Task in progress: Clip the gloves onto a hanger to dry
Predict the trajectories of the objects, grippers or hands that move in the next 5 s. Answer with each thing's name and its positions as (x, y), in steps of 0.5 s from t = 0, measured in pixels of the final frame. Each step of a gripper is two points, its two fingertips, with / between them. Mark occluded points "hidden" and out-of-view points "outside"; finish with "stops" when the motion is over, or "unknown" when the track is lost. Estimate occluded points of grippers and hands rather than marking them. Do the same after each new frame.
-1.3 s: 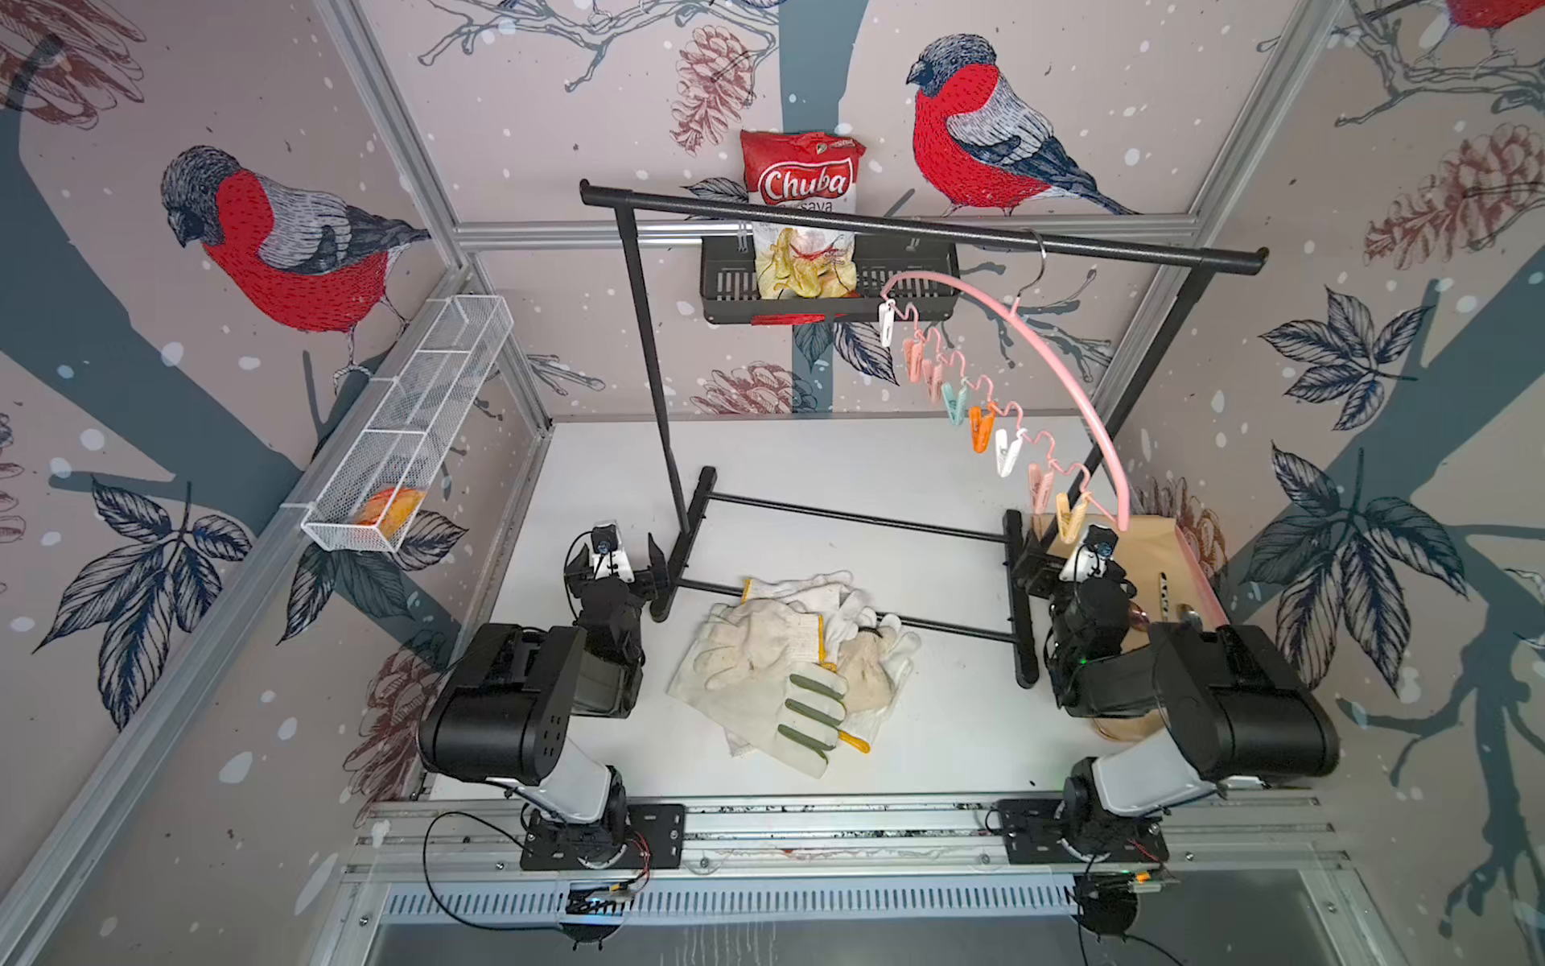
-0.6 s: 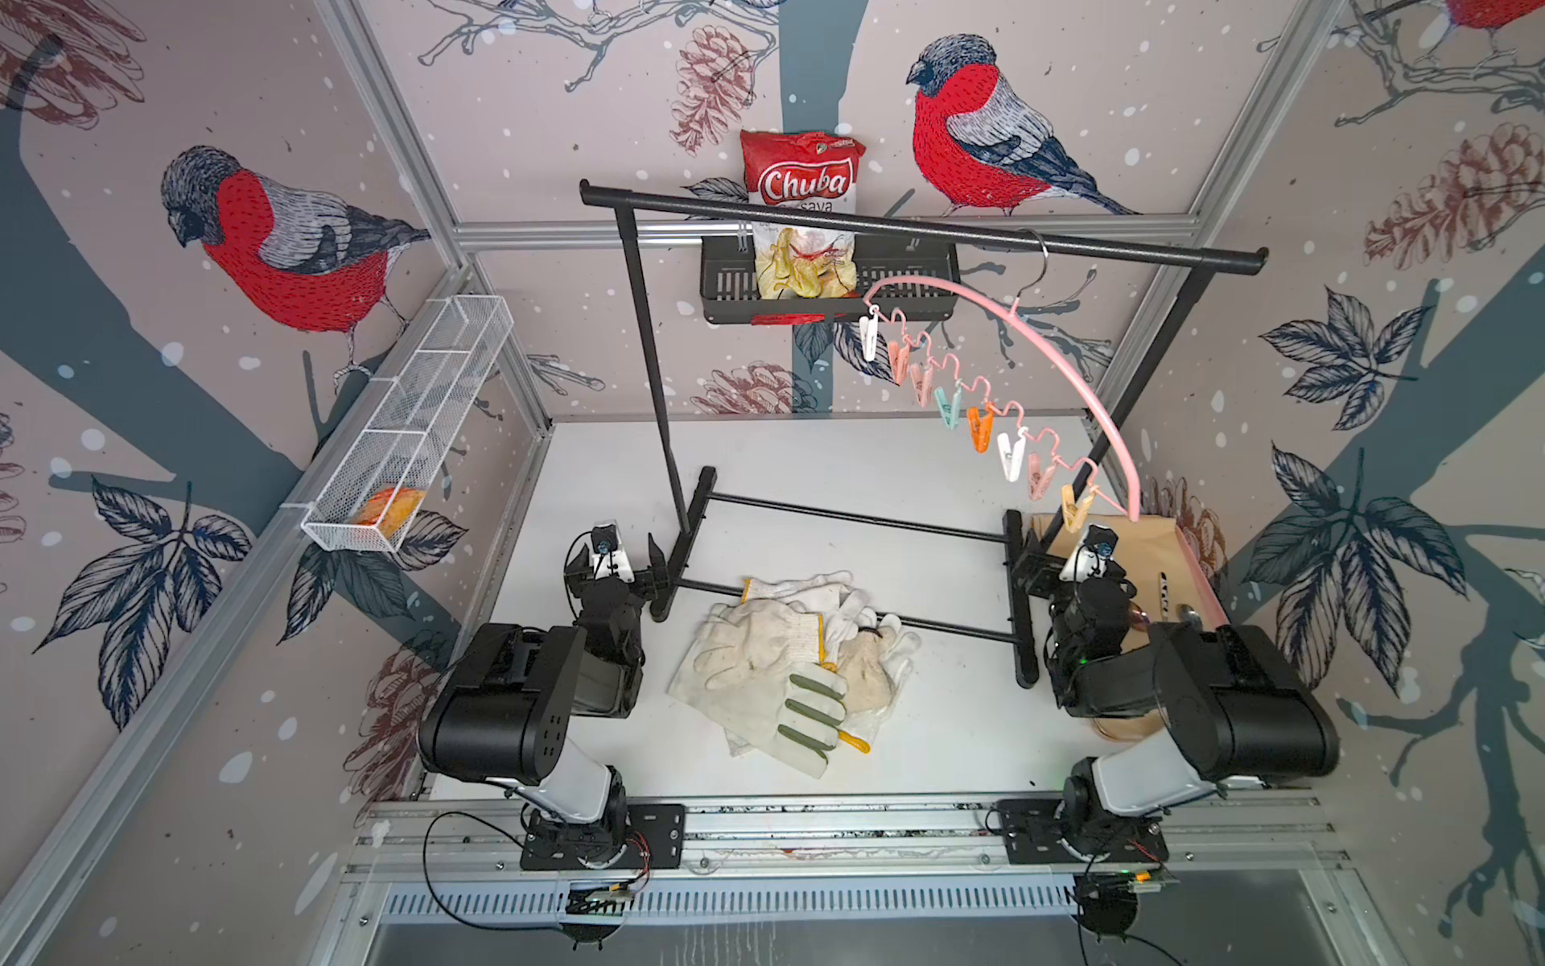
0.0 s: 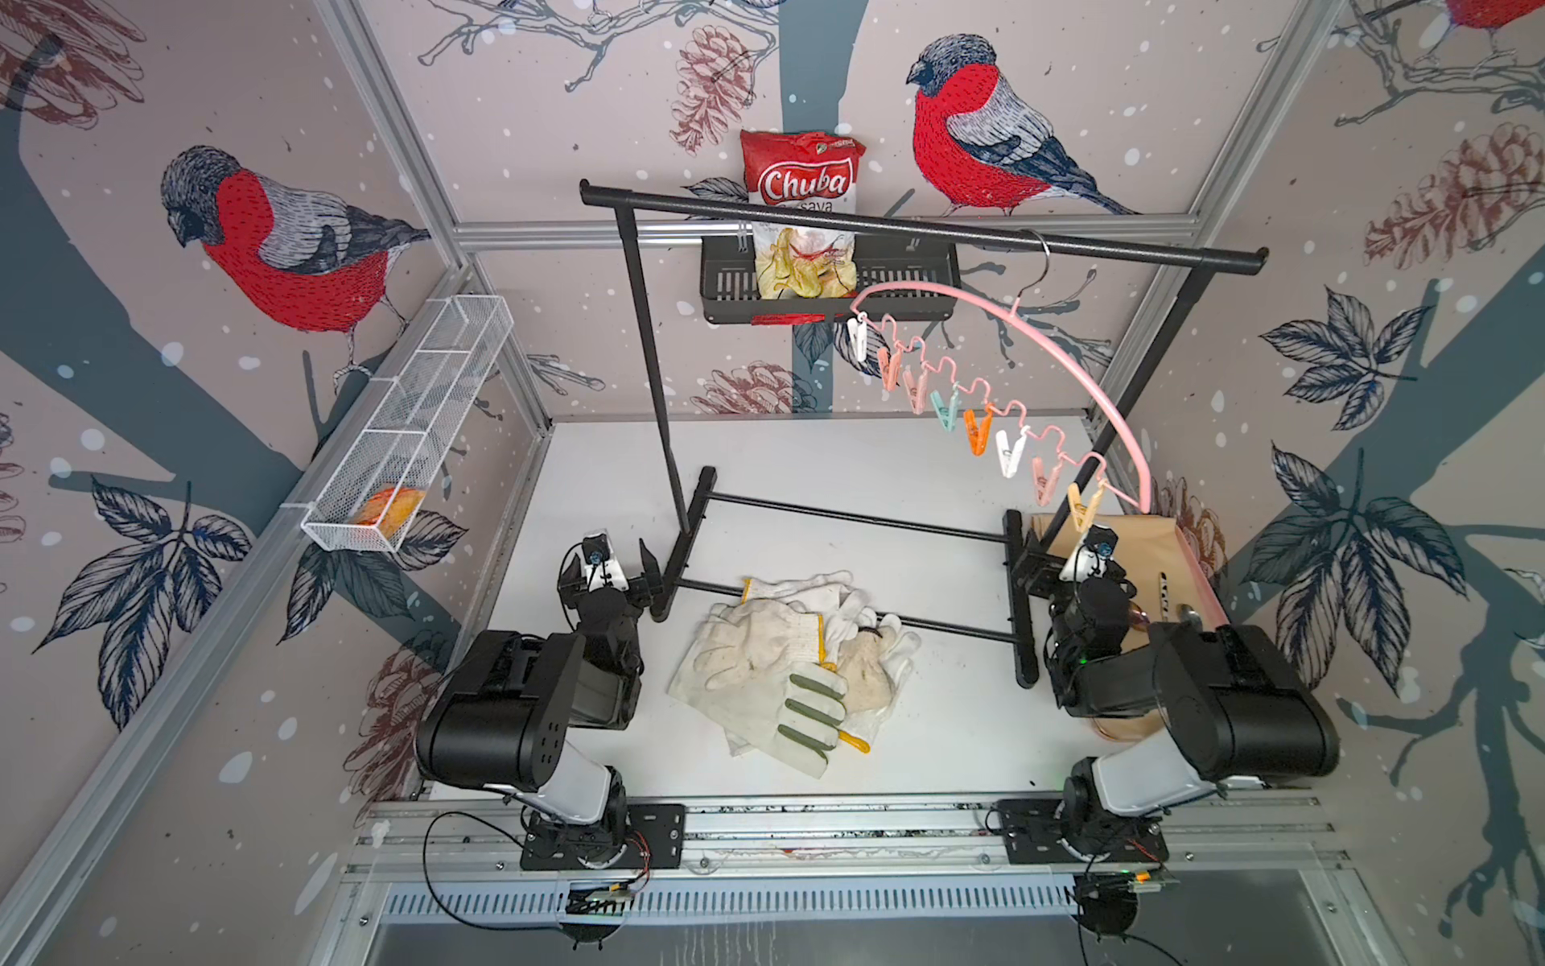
pink clip hanger: (1004, 394) (1036, 409) (1068, 425) (1089, 429) (1057, 432) (1071, 435) (1027, 438) (990, 446) (971, 456) (956, 461) (954, 450)
black clothes rack: (893, 406) (897, 420) (902, 435) (905, 447) stops
cream glove with yellow cuff: (763, 640) (763, 660) (763, 680) (763, 696) (763, 696) (763, 696) (763, 691) (763, 685) stops
green-striped work glove: (763, 698) (761, 720) (759, 743) (758, 761) (758, 761) (758, 761) (758, 758) (756, 751) (753, 743) stops
beige glove with yellow cuff: (869, 679) (872, 704) (876, 729) stops
white glove with yellow cuff: (814, 609) (819, 628) (824, 648) stops
robot's left gripper: (579, 557)/(638, 543) (538, 530)/(595, 497) (585, 532)/(630, 507) (563, 545)/(613, 518) (625, 532)/(683, 534) (623, 521)/(673, 519) (641, 473)/(683, 472) (641, 445)/(683, 444) (602, 460)/(662, 456) (608, 496)/(667, 498) (615, 503)/(673, 506)
robot's right gripper: (1032, 533)/(1092, 548) (1069, 492)/(1125, 521) (1068, 519)/(1111, 556) (1037, 537)/(1085, 571) (962, 597)/(1013, 621) (915, 633)/(964, 644) (892, 662)/(937, 664) (859, 685)/(908, 674) (854, 713)/(903, 690) (870, 721)/(921, 699) (881, 663)/(939, 650)

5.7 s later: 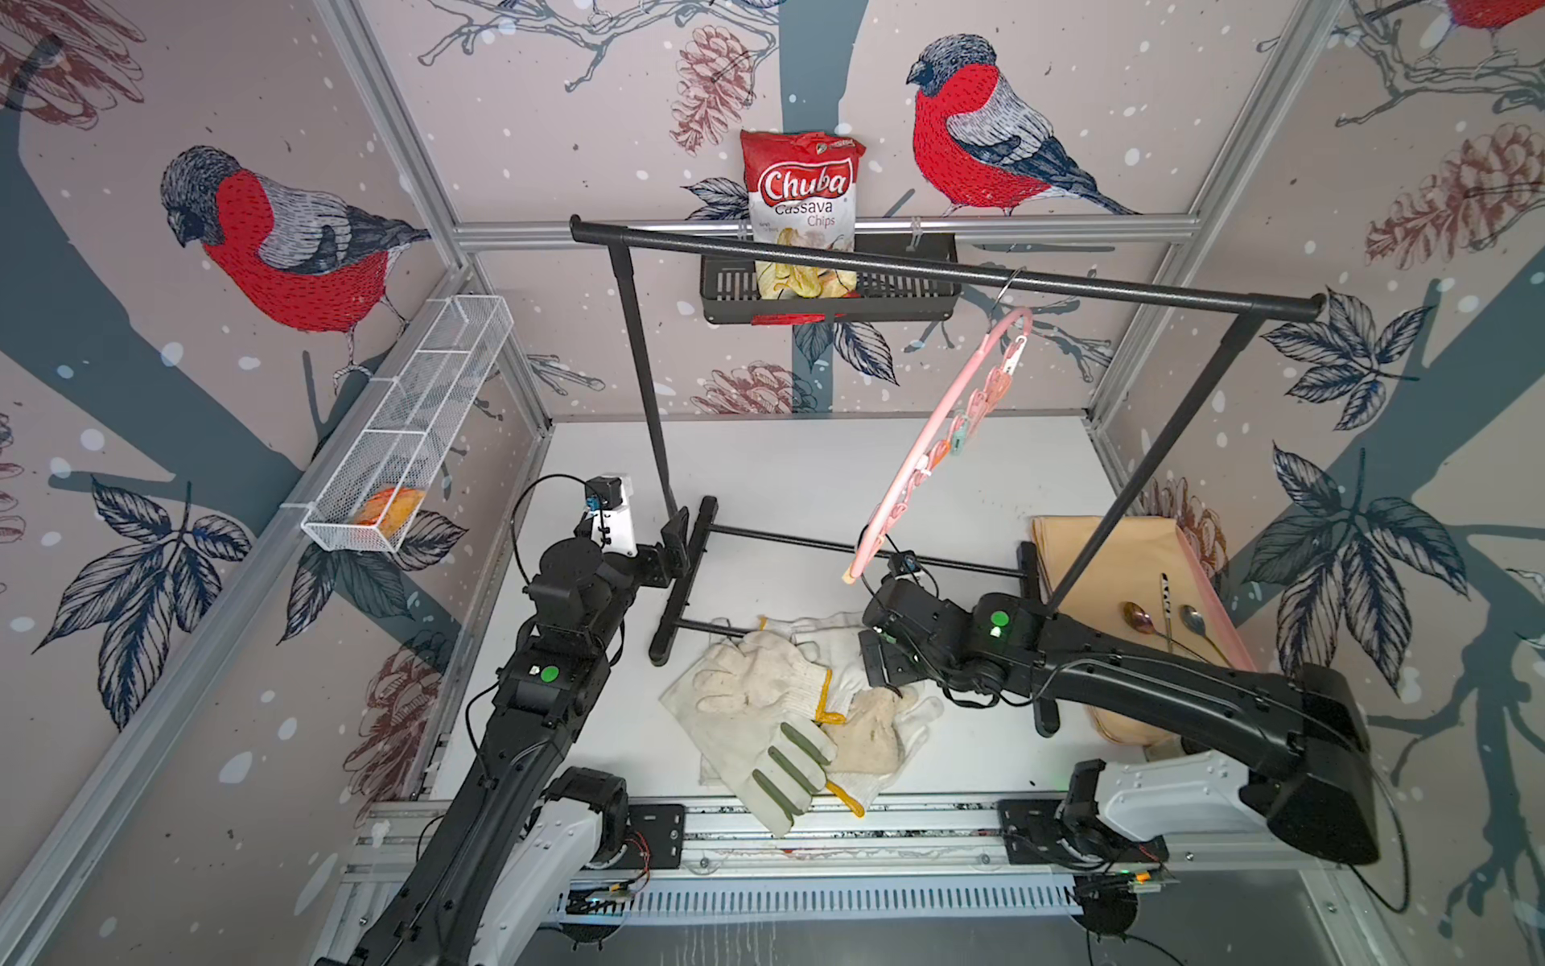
robot's left gripper: (628, 506)/(684, 510) (630, 501)/(686, 506) (630, 504)/(686, 509) (631, 507)/(688, 511) (632, 510)/(688, 515) (632, 512)/(688, 517) (632, 515)/(688, 520) (630, 497)/(689, 504) (583, 448)/(650, 447) (604, 449)/(663, 453) (726, 462)/(778, 486)
robot's right gripper: (869, 650)/(933, 635) (885, 609)/(955, 610) (908, 589)/(982, 598) (928, 570)/(1005, 579) (958, 555)/(1036, 569) (951, 558)/(1025, 568) (945, 580)/(1016, 587) (894, 668)/(956, 651) (777, 766)/(820, 712) (926, 587)/(945, 563) (1075, 481)/(1076, 481)

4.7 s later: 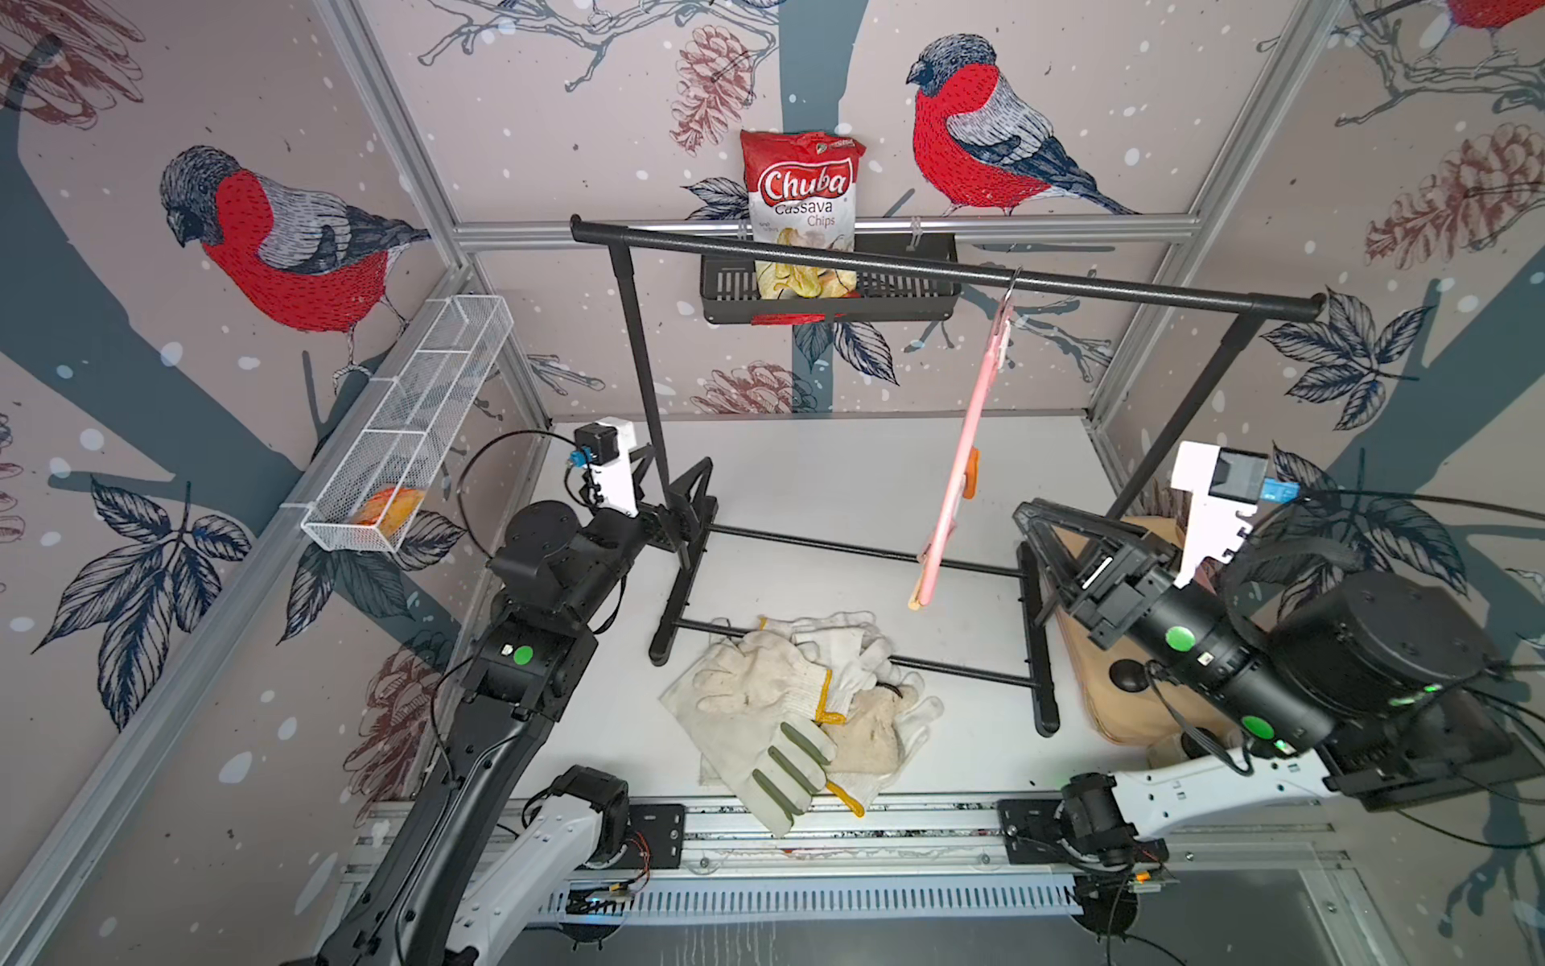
pink clip hanger: (968, 444) (964, 443) (960, 441) (958, 436) (954, 430) (947, 420) (953, 403) (905, 380) (858, 387) (846, 410) (863, 420)
robot's left gripper: (657, 449)/(711, 463) (738, 458)/(790, 483) (738, 458)/(792, 482) (744, 460)/(799, 482) (739, 463)/(796, 483) (731, 468)/(789, 489) (716, 468)/(776, 488) (672, 469)/(740, 485) (641, 480)/(712, 493) (617, 490)/(695, 496) (611, 515)/(685, 515)
robot's right gripper: (1017, 510)/(1028, 507) (1042, 469)/(1044, 470) (993, 435)/(995, 435) (984, 397)/(1028, 405) (928, 359)/(973, 366) (912, 384)/(956, 396) (866, 395)/(884, 399) (815, 388)/(826, 389) (751, 387)/(764, 388) (745, 402)/(794, 405) (858, 465)/(909, 462)

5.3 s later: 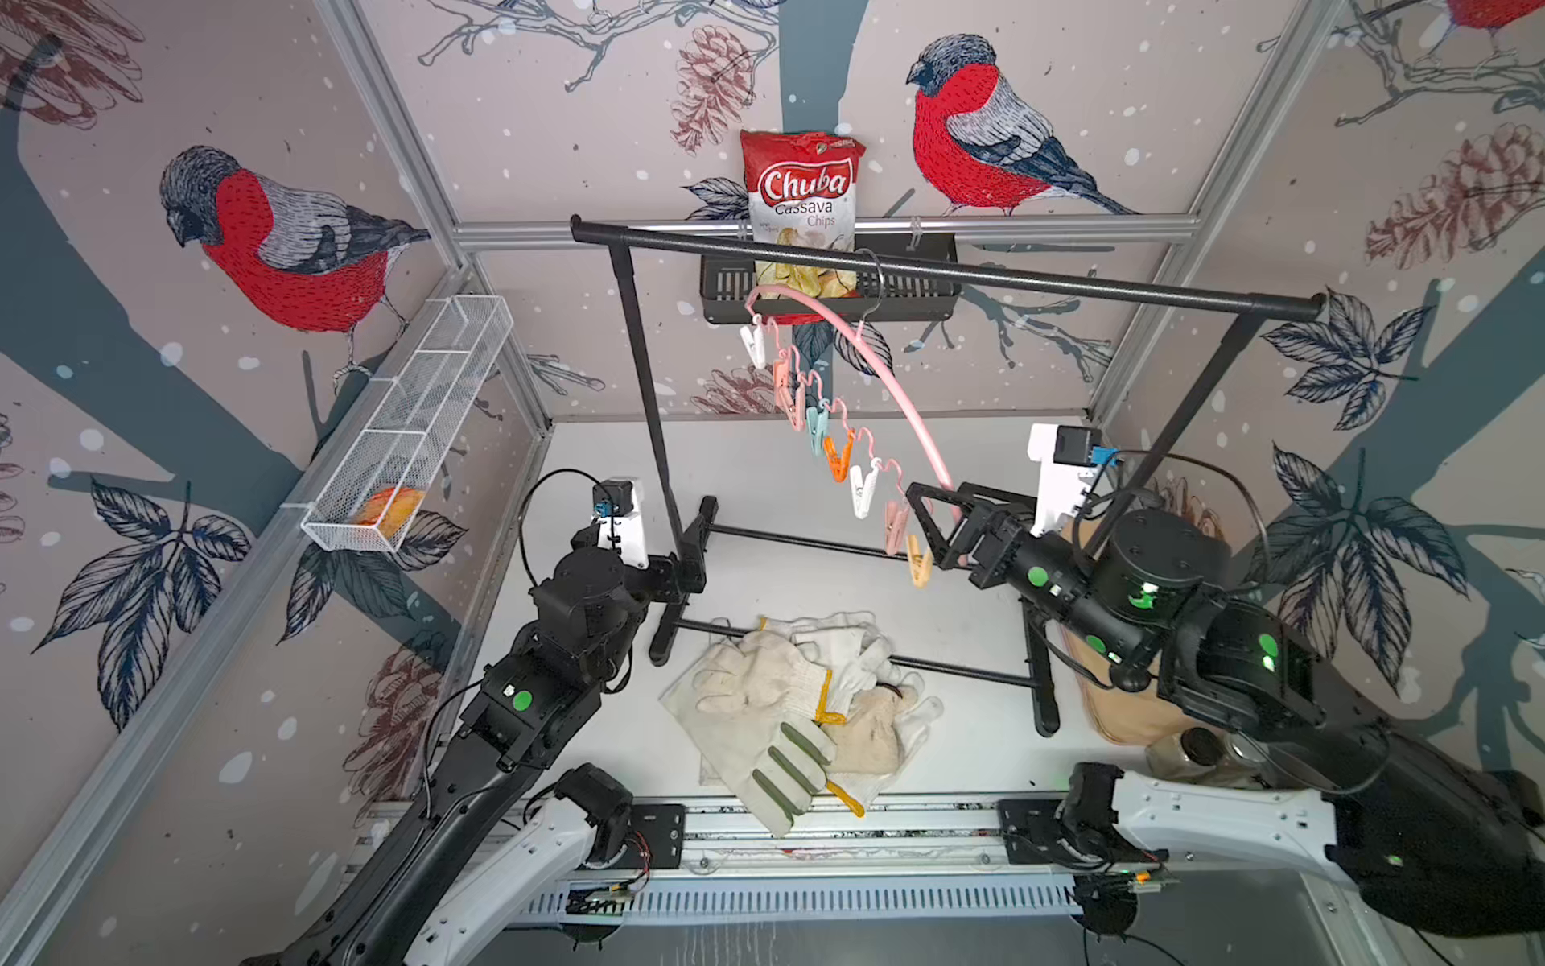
cream glove with yellow cuff: (763, 676) (763, 676) (763, 676) (763, 676) (763, 676) (763, 676) (763, 676) (771, 662) (780, 647) (779, 629) (768, 609)
robot's left gripper: (628, 515)/(700, 519) (642, 523)/(711, 529) (652, 527)/(719, 533) (688, 540)/(698, 541) (688, 540)/(701, 541) (654, 542)/(720, 547) (664, 538)/(729, 555) (663, 533)/(729, 551) (685, 526)/(742, 560) (692, 550)/(738, 595) (732, 556)/(768, 601)
robot's right gripper: (913, 489)/(960, 488) (978, 509)/(1020, 515) (914, 595)/(962, 583) (917, 629)/(962, 636) (901, 652)/(932, 673) (853, 655)/(875, 665) (816, 669)/(837, 674) (805, 673)/(816, 675) (818, 649)/(819, 650) (824, 564)/(825, 566) (810, 527)/(810, 530)

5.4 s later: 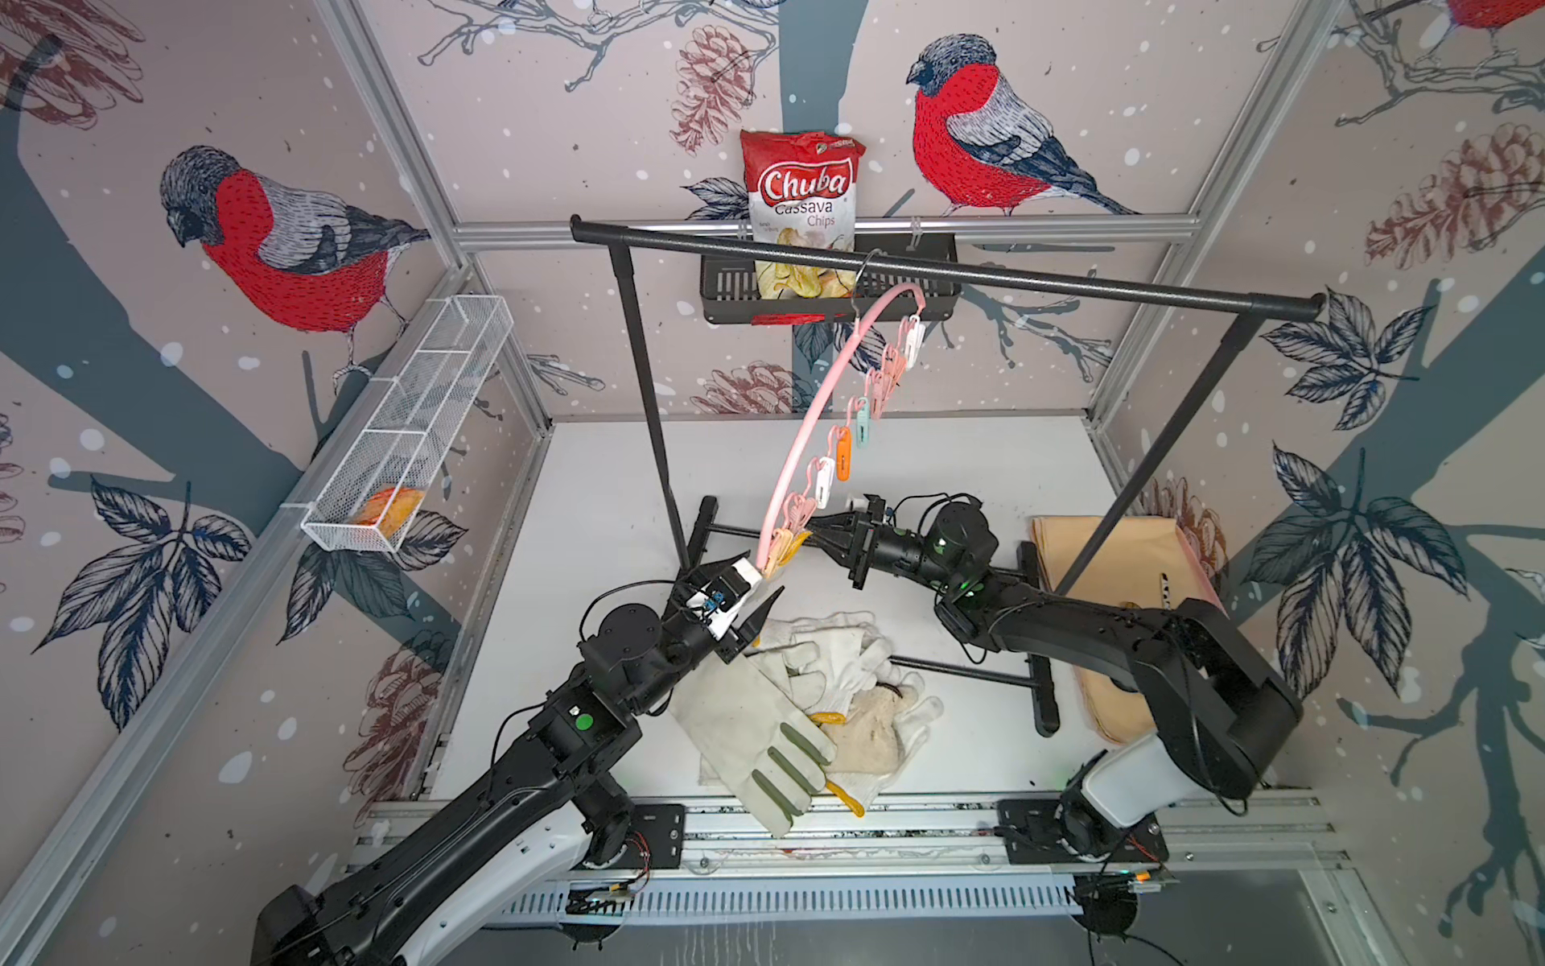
cream glove with yellow cuff: (758, 592) (758, 589) (758, 587) (780, 577) (765, 596) (753, 590) (749, 571) (739, 546) (770, 531) (783, 504) (820, 470)
robot's left gripper: (750, 554)/(780, 586) (763, 552)/(782, 571) (767, 554)/(778, 565) (770, 553)/(772, 555) (747, 578)/(748, 579) (740, 558)/(742, 560) (717, 549)/(719, 550) (741, 522)/(743, 523) (769, 494)/(770, 494) (795, 464)/(796, 465) (830, 442)/(830, 443)
robot's right gripper: (798, 521)/(797, 524) (790, 523)/(790, 525) (785, 524)/(784, 527) (803, 522)/(798, 540) (873, 496)/(875, 521) (926, 504)/(941, 524) (943, 496)/(961, 514) (958, 461)/(977, 476) (985, 422)/(1006, 433) (983, 395)/(1004, 406) (956, 376)/(976, 385)

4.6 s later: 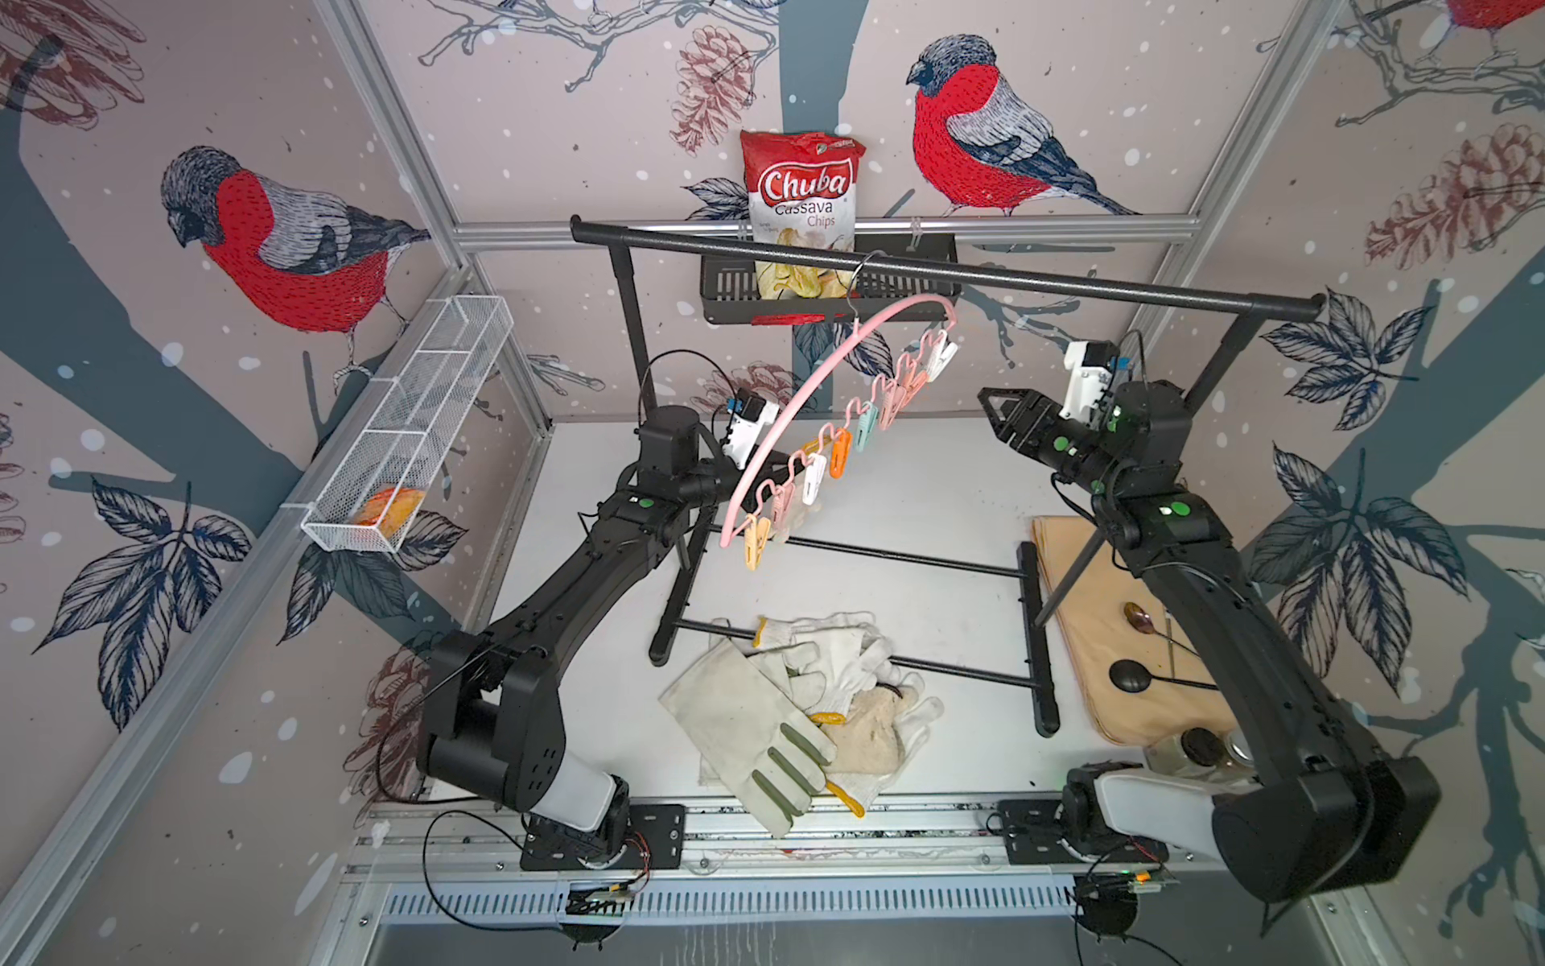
pink clip hanger: (835, 415) (840, 420) (846, 409) (852, 398) (849, 393) (846, 389) (851, 395) (859, 401) (871, 396) (875, 402) (851, 400)
cream glove with yellow cuff: (785, 500) (825, 466) (858, 454) (885, 442) (879, 428) (872, 413) (850, 410) (822, 379) (807, 354) (823, 330) (849, 317)
robot's left gripper: (803, 462)/(804, 463) (833, 438)/(834, 439) (846, 452)/(847, 453) (845, 410)/(845, 411) (855, 427)/(855, 429) (856, 392)/(857, 394) (839, 377)/(841, 378) (808, 355)/(810, 356) (790, 321)/(791, 321) (808, 304)/(809, 304) (836, 299)/(838, 299)
robot's right gripper: (981, 392)/(1002, 403) (953, 373)/(972, 382) (937, 369)/(956, 372) (937, 374)/(955, 374) (943, 370)/(962, 369) (938, 363)/(959, 364) (903, 349)/(921, 353) (903, 327)/(915, 332) (898, 333)/(909, 337) (897, 335)/(909, 339) (907, 332)/(922, 334)

